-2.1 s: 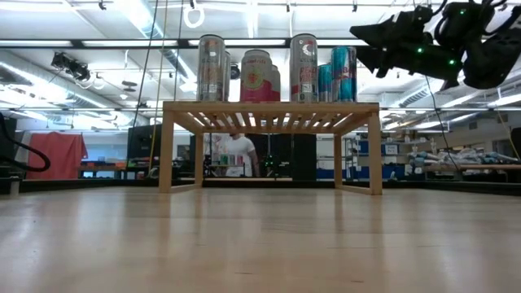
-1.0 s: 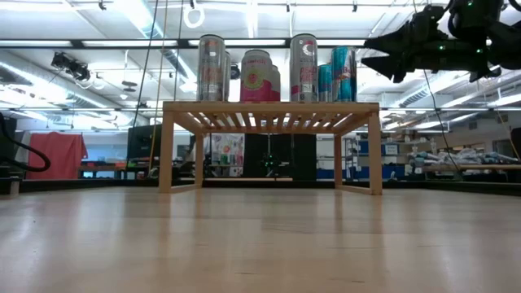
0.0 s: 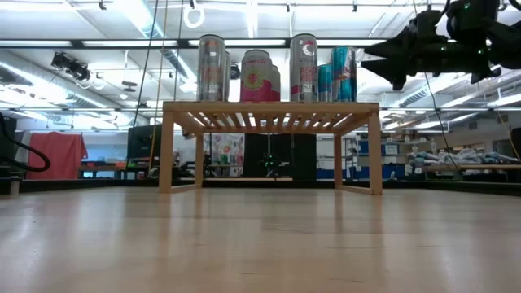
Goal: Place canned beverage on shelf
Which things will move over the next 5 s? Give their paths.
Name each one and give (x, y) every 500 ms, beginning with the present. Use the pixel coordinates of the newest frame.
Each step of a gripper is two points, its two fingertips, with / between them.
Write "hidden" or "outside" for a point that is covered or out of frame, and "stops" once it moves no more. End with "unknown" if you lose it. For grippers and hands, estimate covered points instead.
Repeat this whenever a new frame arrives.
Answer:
robot's left gripper: outside outside outside outside outside outside outside outside (66, 1)/outside outside outside
robot's right gripper: (364, 49)/(361, 64) (362, 63)/(362, 68) (356, 71)/(356, 76) (356, 72)/(356, 77) (357, 64)/(357, 70) (391, 1)/(385, 11) outside outside outside outside (406, 43)/(406, 44)

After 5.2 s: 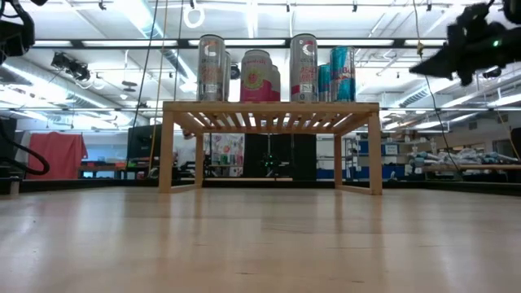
robot's right gripper: (408, 69)/(408, 69) (402, 92)/(403, 92) (400, 103)/(400, 103) (397, 98)/(398, 99) stops

